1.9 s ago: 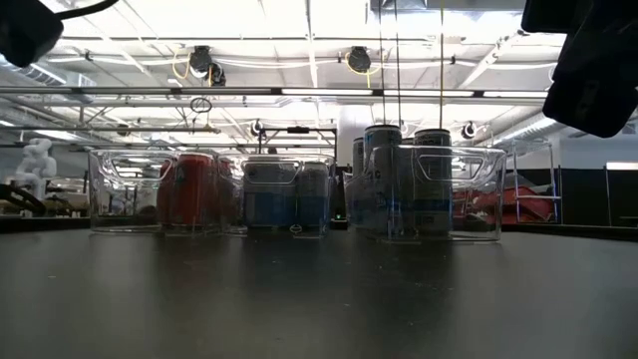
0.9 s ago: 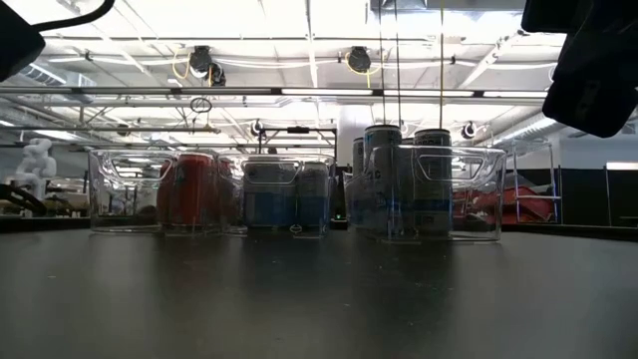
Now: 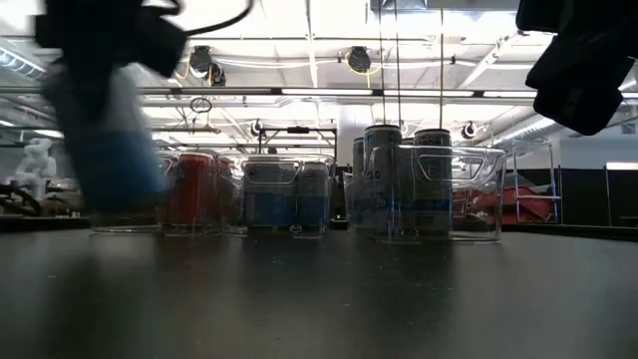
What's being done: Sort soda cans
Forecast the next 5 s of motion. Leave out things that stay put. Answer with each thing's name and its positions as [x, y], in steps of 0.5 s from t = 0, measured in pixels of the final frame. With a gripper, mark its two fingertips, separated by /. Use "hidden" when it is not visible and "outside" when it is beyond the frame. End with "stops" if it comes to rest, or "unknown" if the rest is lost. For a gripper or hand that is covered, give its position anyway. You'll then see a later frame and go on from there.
blue and white soda can: [108, 140] [267, 70] [281, 114] [295, 159] [307, 194] stops
robot's left gripper: [84, 155]/[96, 122] [254, 85]/[267, 53] [287, 120]/[292, 106] [293, 177]/[295, 174] [293, 190]/[295, 189] [289, 189]/[291, 191] [290, 146]/[303, 140] [292, 60]/[316, 47] [104, 79]/[143, 25] outside outside
robot's right gripper: [532, 83]/[532, 83] [498, 89]/[498, 89] [488, 92]/[488, 92] [488, 94]/[488, 94] [486, 94]/[486, 94] [486, 94]/[486, 94] [487, 92]/[487, 92] [506, 87]/[506, 87] stops

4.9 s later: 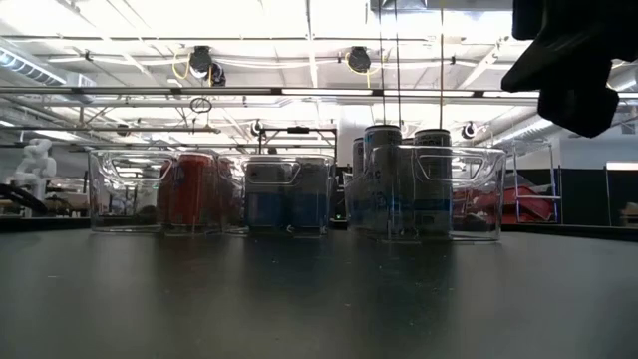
orange Fanta can: hidden hidden hidden hidden hidden hidden [71, 70] [148, 112] [157, 161] [163, 180] [162, 187]
robot's left gripper: outside outside outside outside outside outside [90, 85]/[127, 62] [148, 126]/[169, 118] [157, 165]/[170, 166] [167, 181]/[179, 186] [173, 181]/[187, 186]
robot's right gripper: [504, 88]/[504, 88] [500, 114]/[500, 114] [490, 149]/[490, 149] [483, 144]/[483, 144] [482, 142]/[482, 142] [481, 142]/[481, 142] [481, 143]/[481, 143] [450, 149]/[450, 149] [439, 151]/[439, 151] stops

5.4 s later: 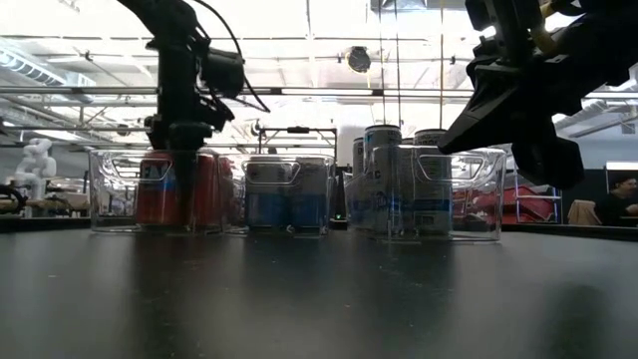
clear plastic bin with tall silver cans: [424, 192] [424, 192] [424, 192] [424, 192] [423, 193] [417, 194] [411, 194] [411, 194] [411, 194] [401, 195] [396, 195]
robot's left gripper: [167, 173]/[181, 182] [179, 97]/[201, 86] [196, 12]/outside [216, 43]/outside [221, 55]/outside [224, 62]/[211, 4] [225, 63]/[209, 9] [226, 63]/[209, 9] [226, 62]/[210, 9] [224, 61]/[206, 4] [225, 59]/[207, 2]
robot's right gripper: [439, 151]/[439, 151] [439, 152]/[439, 152] [469, 174]/[469, 174] [533, 190]/[533, 190] [497, 152]/[497, 152] [427, 197]/[427, 197] [404, 198]/[404, 198] [504, 233]/[504, 233] [512, 233]/[512, 233] [465, 236]/[465, 236] [436, 220]/[436, 220]

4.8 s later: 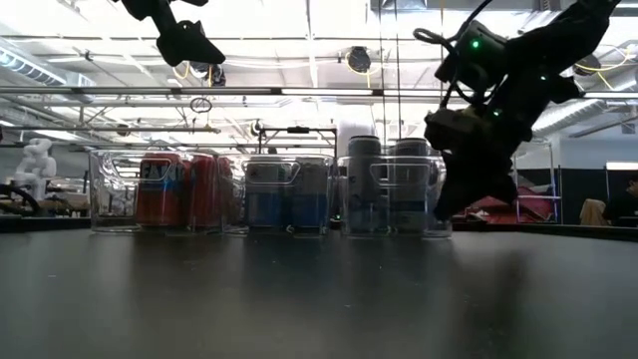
robot's left gripper: [224, 60]/[206, 4] [225, 58]/outside [214, 30]/outside [183, 71]/[149, 36] [163, 83]/[117, 52] [163, 86]/[116, 55] stops
robot's right gripper: [436, 221]/[436, 221] [441, 192]/[441, 192] [465, 61]/[465, 61] [470, 55]/[470, 55] [475, 62]/[475, 62] [499, 106]/[499, 106] [451, 98]/[451, 98] [485, 113]/[485, 113] [513, 86]/[513, 86] [512, 95]/[512, 95] [512, 95]/[512, 95]

